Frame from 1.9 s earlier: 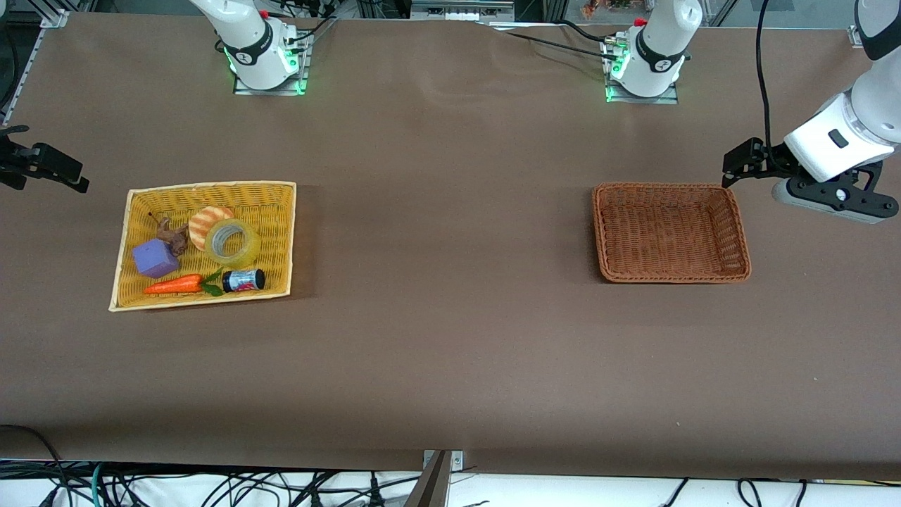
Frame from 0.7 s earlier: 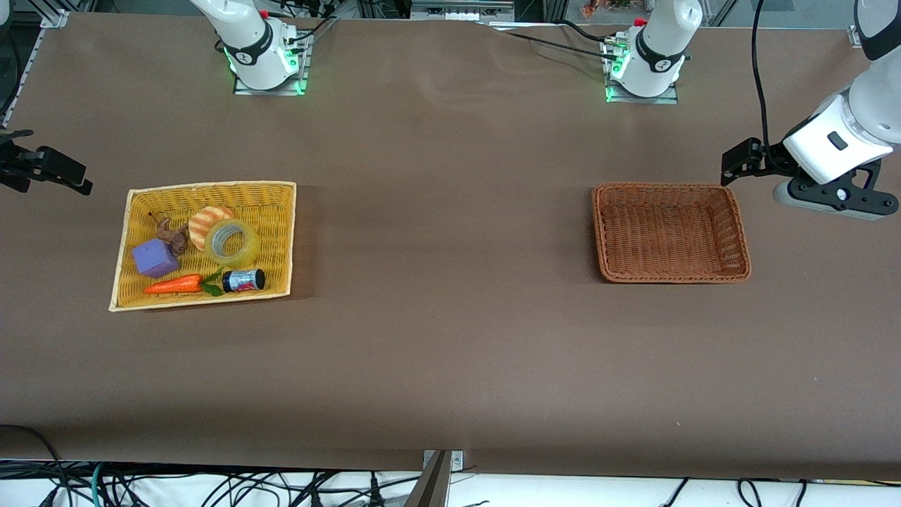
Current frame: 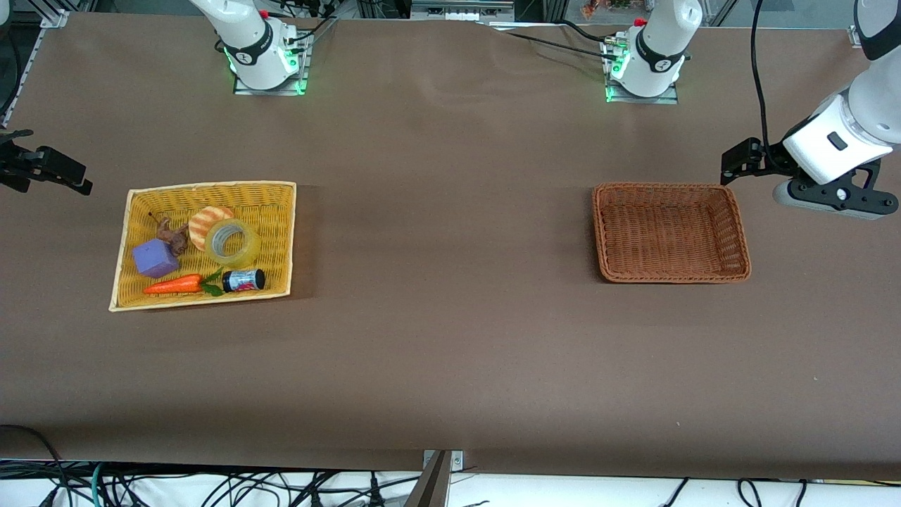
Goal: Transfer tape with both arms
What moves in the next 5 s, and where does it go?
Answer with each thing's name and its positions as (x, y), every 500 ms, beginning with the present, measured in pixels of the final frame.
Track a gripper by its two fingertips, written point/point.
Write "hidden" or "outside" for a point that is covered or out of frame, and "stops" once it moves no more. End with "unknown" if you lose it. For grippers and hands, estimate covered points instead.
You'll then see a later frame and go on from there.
yellow tape roll: (232, 242) (232, 242) (232, 242) (232, 242) (232, 242) (232, 242) (234, 243) (235, 243) (248, 235) (348, 223) (436, 220)
robot's right gripper: (29, 187)/(86, 189) (29, 187)/(86, 189) (60, 203)/(112, 205) (163, 231)/(205, 233) (224, 223)/(261, 226) (232, 231)/(267, 234) (241, 235)/(271, 236) (251, 237)/(259, 237) (253, 233)/(263, 233) (372, 217)/(382, 218) (453, 217)/(462, 219)

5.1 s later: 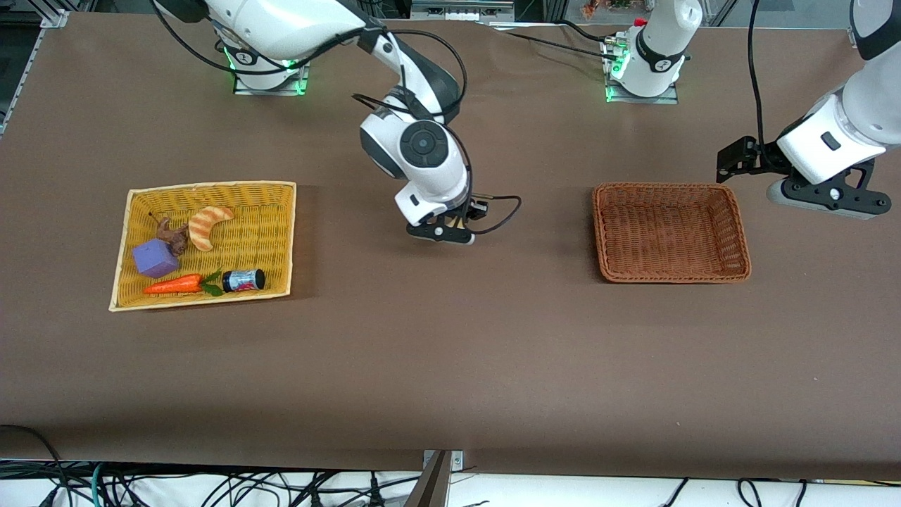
yellow tape roll: (446, 220) (449, 228) (449, 228) (449, 228) (449, 228) (449, 228) (449, 228) (449, 228) (456, 227) (506, 223) (570, 213)
robot's left gripper: (720, 177)/(774, 188) (698, 184)/(748, 194) (688, 188)/(737, 195) (628, 189)/(673, 193) (541, 212)/(584, 212) (481, 217)/(520, 216) (457, 215)/(494, 214) (449, 233)/(485, 232) (451, 229)/(470, 230) (489, 230)/(498, 230) (590, 216)/(599, 218)
robot's right gripper: (457, 218)/(466, 219) (458, 226)/(467, 227) (451, 229)/(472, 232) (339, 220)/(387, 220) (137, 221)/(189, 224) (42, 222)/(99, 221) (21, 173)/(74, 175) (32, 186)/(85, 188) stops

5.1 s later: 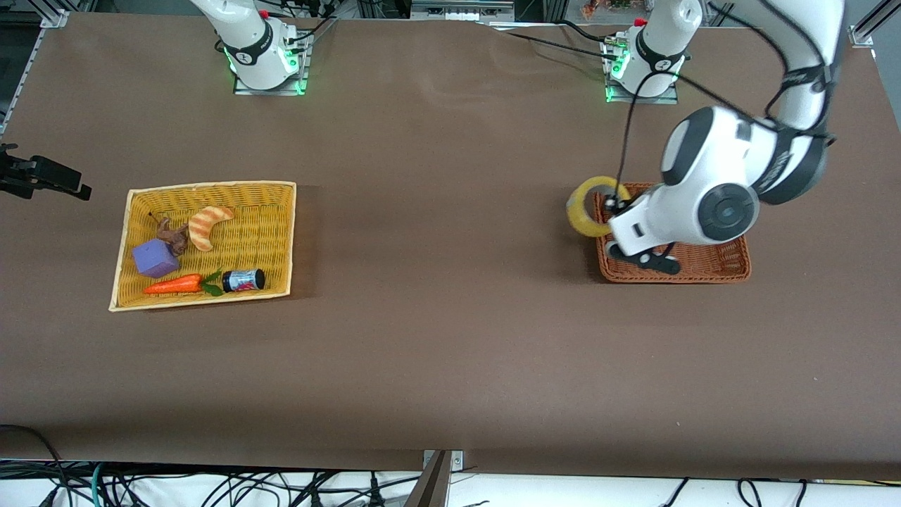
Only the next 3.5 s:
yellow tape roll: (598, 206) (645, 203) (652, 217) (646, 225) stops
robot's left gripper: (617, 209)/(627, 212) (685, 212)/(694, 216) (667, 224)/(675, 228) (660, 230)/(674, 236) (672, 225)/(708, 241) (695, 213)/(740, 231) (702, 181)/(755, 187) (701, 180)/(755, 186)

